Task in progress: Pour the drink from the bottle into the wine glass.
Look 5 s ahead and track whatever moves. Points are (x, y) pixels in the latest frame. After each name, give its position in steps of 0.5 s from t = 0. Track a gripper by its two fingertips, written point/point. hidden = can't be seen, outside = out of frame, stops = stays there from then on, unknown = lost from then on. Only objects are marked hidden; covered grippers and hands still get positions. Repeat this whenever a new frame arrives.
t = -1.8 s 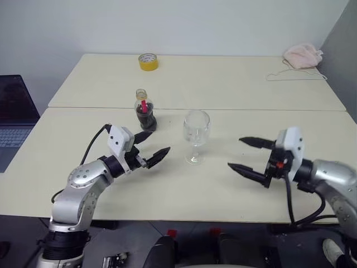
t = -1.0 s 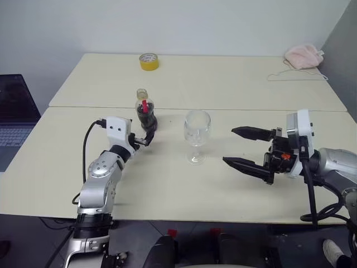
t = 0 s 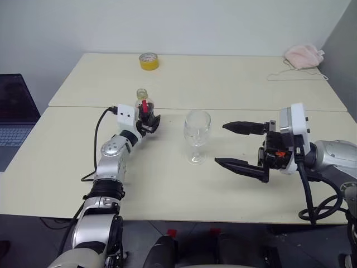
plastic cola bottle: (146, 112) (151, 113) (158, 100) (168, 94) (175, 99) (176, 97) (175, 97) (175, 93) (175, 90) (175, 89) (174, 87)
left gripper: (136, 110)/(161, 114) (142, 109)/(161, 110) (151, 97)/(169, 100) (163, 89)/(177, 97) (177, 89)/(181, 103) (185, 86)/(181, 104) (184, 86)/(180, 103) (186, 82)/(182, 100) (186, 80)/(182, 98) stops
right gripper: (214, 159)/(222, 126) (214, 156)/(222, 123) (212, 153)/(222, 121) (208, 148)/(220, 118) (205, 144)/(218, 117) (205, 141)/(220, 116) (204, 143)/(218, 118) (204, 145)/(218, 120) (204, 146)/(218, 121) (204, 147)/(217, 122) (203, 149)/(216, 123)

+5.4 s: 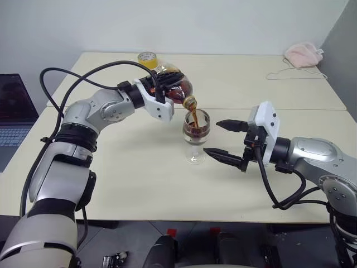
plastic cola bottle: (173, 85) (173, 84) (174, 84) (175, 84) (177, 87) (161, 87) (136, 99) (127, 109) stops
left gripper: (184, 74)/(181, 93) (184, 73)/(181, 92) (185, 72)/(181, 91) (185, 72)/(182, 91) (186, 75)/(183, 94) (159, 82)/(167, 92) (127, 97)/(144, 100) (117, 106)/(135, 106) (114, 106)/(139, 106) (113, 107)/(142, 107) (104, 111)/(133, 110)
right gripper: (203, 149)/(216, 123) (203, 149)/(216, 123) (203, 149)/(216, 124) (203, 150)/(216, 124) (202, 149)/(215, 123) (200, 147)/(213, 119) (198, 144)/(210, 113) (202, 140)/(212, 109) (201, 137)/(211, 106) (199, 137)/(211, 107) (222, 135)/(239, 113)

